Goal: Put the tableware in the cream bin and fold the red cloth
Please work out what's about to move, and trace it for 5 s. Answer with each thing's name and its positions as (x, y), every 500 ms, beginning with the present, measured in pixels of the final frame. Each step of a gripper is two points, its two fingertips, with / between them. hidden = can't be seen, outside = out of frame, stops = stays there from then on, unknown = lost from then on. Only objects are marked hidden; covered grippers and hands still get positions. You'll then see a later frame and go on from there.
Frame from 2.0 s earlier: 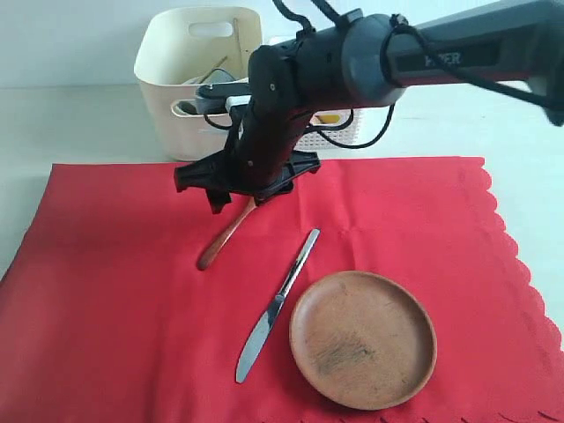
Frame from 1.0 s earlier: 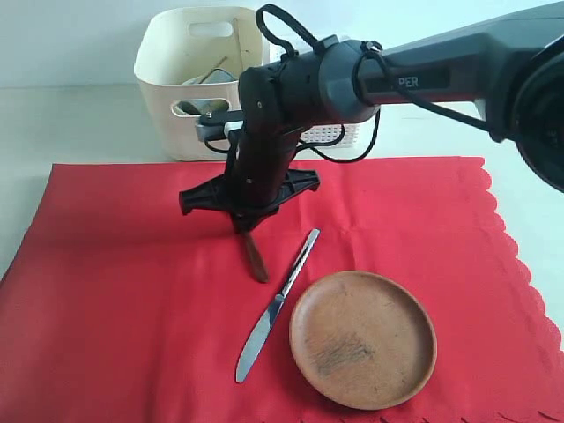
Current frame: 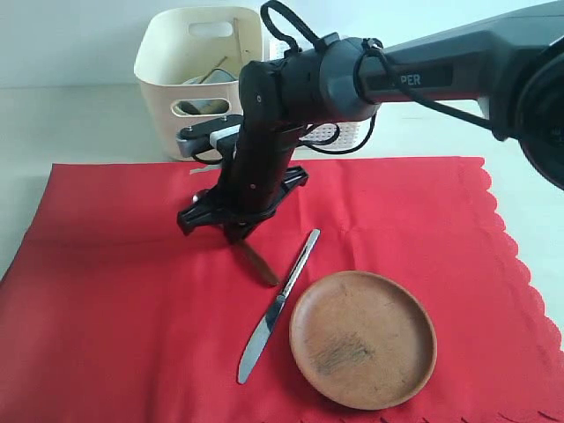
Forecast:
brown wooden spoon: (234, 235) (186, 109) (172, 18) (174, 9) (175, 71) (175, 93) stops
robot's right gripper: (232, 238)/(239, 235) (187, 115)/(195, 113) outside outside outside (147, 14)/(192, 12) outside (169, 12)/(169, 12) (270, 106)/(270, 106) (314, 163)/(314, 163) (314, 165)/(315, 165)

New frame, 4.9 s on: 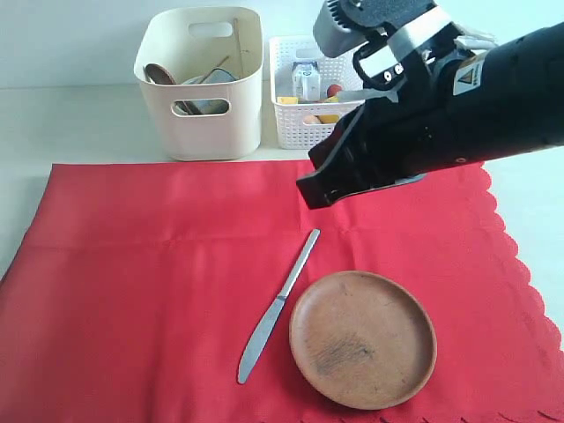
silver table knife: (277, 306) (277, 306) (277, 306) (277, 306) (277, 306) (277, 306) (268, 298) (261, 293) (260, 293) (260, 293) (256, 287)
robot's right gripper: (314, 162)/(314, 162) (328, 214)/(328, 213) (329, 292)/(330, 285) (277, 368)/(278, 304) (250, 370)/(236, 312) (266, 358)/(246, 308) (257, 344)/(246, 320) (219, 302)/(219, 302) (245, 278)/(234, 254) (271, 284)/(256, 256) (270, 289)/(264, 276)

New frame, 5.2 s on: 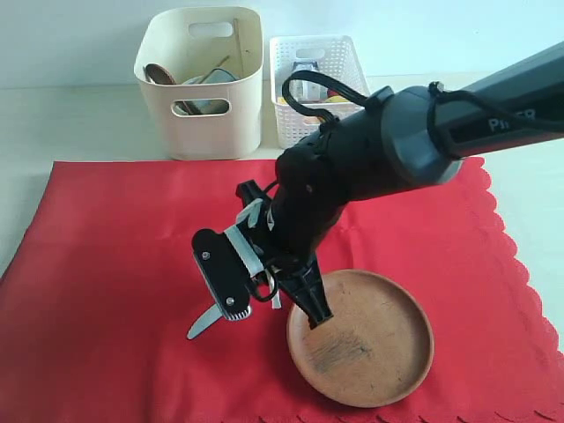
silver table knife: (254, 284) (254, 284) (254, 284) (254, 283) (254, 280) (238, 259) (238, 259) (238, 260) (235, 257) (217, 232) (171, 86)
robot's right gripper: (264, 280)/(264, 280) (258, 267)/(258, 267) (261, 276)/(261, 275) (269, 299)/(251, 259) (258, 284)/(254, 275) (218, 239)/(218, 238) (223, 241)/(220, 231) (236, 277)/(225, 243) (248, 264)/(247, 256) (233, 244)/(232, 237) (167, 100)/(172, 92)

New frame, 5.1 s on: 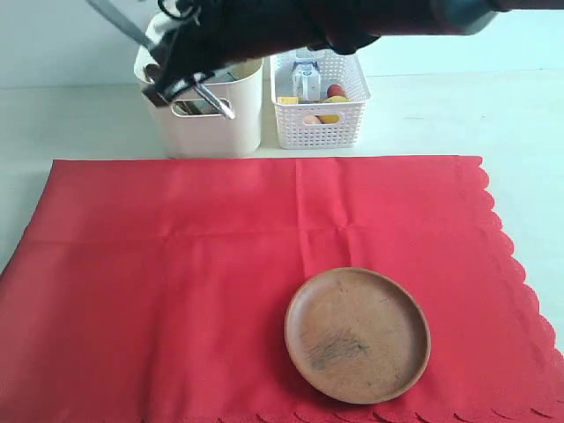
brown wooden spoon: (175, 95) (175, 95) (193, 110) stops
silver table knife: (161, 56) (166, 19) (213, 78) (195, 86) stops
round brown wooden plate: (357, 336) (357, 336) (357, 336) (357, 336) (357, 336) (357, 336) (357, 336) (353, 339) (337, 305) (310, 209) (273, 118)
robot's right gripper: (157, 59)/(163, 52) outside outside outside (271, 61)/(272, 61) (384, 262)/(385, 262) (383, 286)/(410, 284) (390, 334)/(430, 330) (397, 316)/(406, 315) (380, 236)/(386, 236) (324, 84)/(330, 84)

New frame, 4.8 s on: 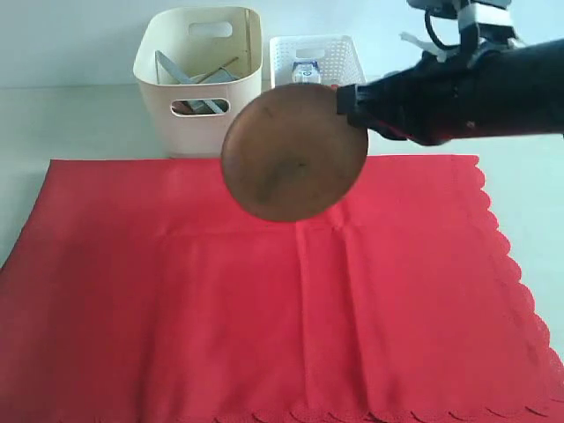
round brown wooden plate: (294, 152) (241, 68) (220, 42) (210, 70) stops
robot's right gripper: (348, 117)/(354, 118) (288, 44)/(294, 45) (264, 19)/(269, 22) (245, 8)/(281, 32) (237, 71)/(249, 70) (313, 147)/(313, 147) (375, 268)/(375, 268) (377, 272)/(377, 272) (377, 272)/(377, 272) (377, 272)/(377, 272) (443, 208)/(444, 208)

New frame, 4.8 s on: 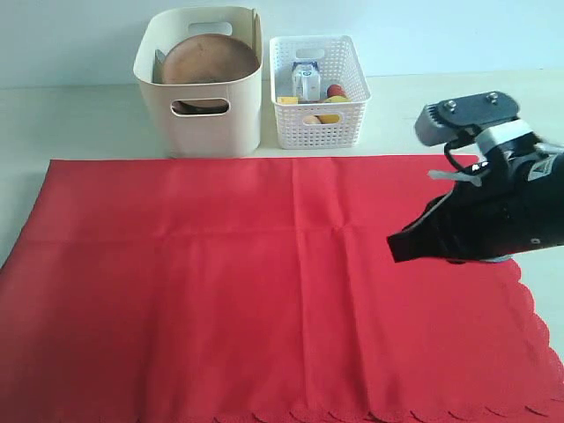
robot's right gripper: (402, 243)/(402, 243) (493, 210)/(493, 210) (515, 233)/(516, 233) (517, 228)/(517, 228) outside outside outside stops

